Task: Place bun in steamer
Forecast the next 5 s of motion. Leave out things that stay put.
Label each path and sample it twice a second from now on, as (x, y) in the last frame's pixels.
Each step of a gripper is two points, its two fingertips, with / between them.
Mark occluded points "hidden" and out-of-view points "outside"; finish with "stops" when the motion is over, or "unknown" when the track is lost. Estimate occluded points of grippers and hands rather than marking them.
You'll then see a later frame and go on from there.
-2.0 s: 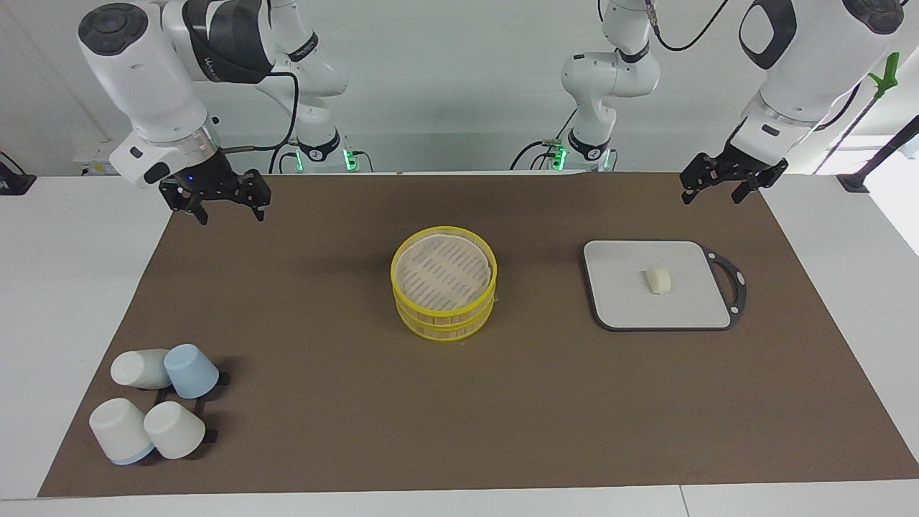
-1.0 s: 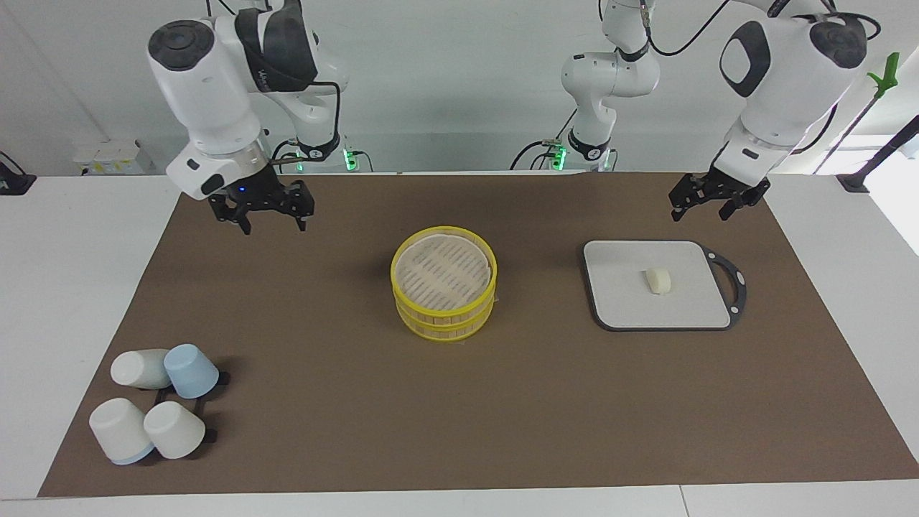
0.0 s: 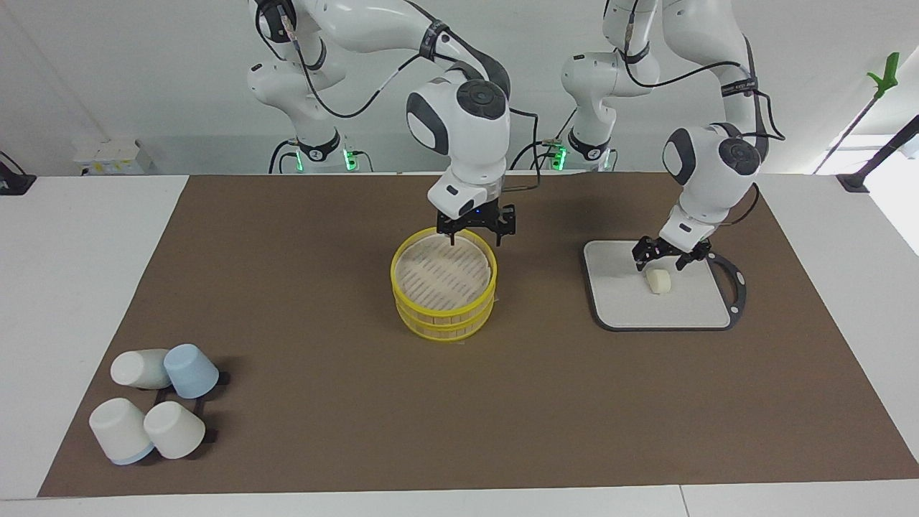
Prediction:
yellow-rimmed steamer lid: (444, 274) (444, 274) (444, 274) (419, 281) (349, 302) (286, 318) (272, 325) (262, 329) (280, 322) (321, 308) (361, 293)
small white bun: (658, 280) (658, 280) (660, 281) (664, 278) (650, 264) (583, 254) (504, 274) (460, 288) stops
robot's left gripper: (642, 270)/(679, 269) (643, 277)/(679, 275) (649, 281)/(669, 280) (655, 281)/(665, 281) (656, 262)/(666, 261) (556, 246)/(568, 244) (463, 272)/(474, 272) (452, 291)/(463, 291) (443, 292)/(471, 289) (465, 267)/(504, 261) (597, 228)/(638, 220)
robot's right gripper: (454, 244)/(496, 244) (473, 257)/(511, 258) (485, 263)/(503, 264) (488, 269)/(493, 269) (397, 289)/(402, 288) (339, 302)/(344, 301) (325, 305)/(330, 304) (323, 305)/(327, 304) (320, 304)/(324, 303) (327, 305)/(332, 304) (405, 289)/(410, 289)

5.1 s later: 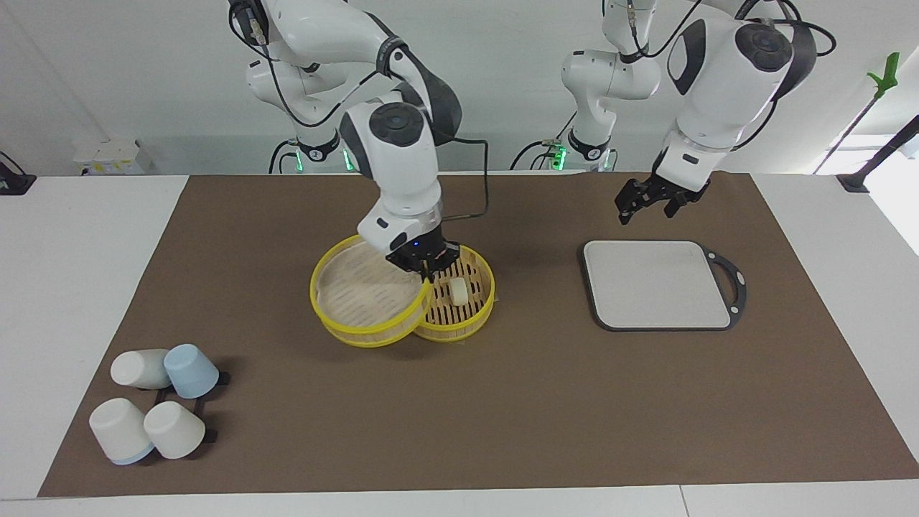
yellow-rimmed steamer lid: (370, 290) (432, 273) (439, 276) stops
robot's left gripper: (626, 222)/(668, 215) (678, 197)/(722, 195) (674, 192)/(720, 190) (675, 202)/(721, 201) (678, 201)/(725, 200) stops
robot's right gripper: (426, 280)/(431, 280) (487, 268)/(492, 268) (488, 274)/(493, 274) (493, 270)/(497, 270) (490, 272)/(501, 272) (440, 275)/(483, 275) (305, 275)/(356, 268) (227, 233)/(281, 229) (214, 217)/(268, 215) (194, 218)/(248, 218) (196, 218)/(249, 219)

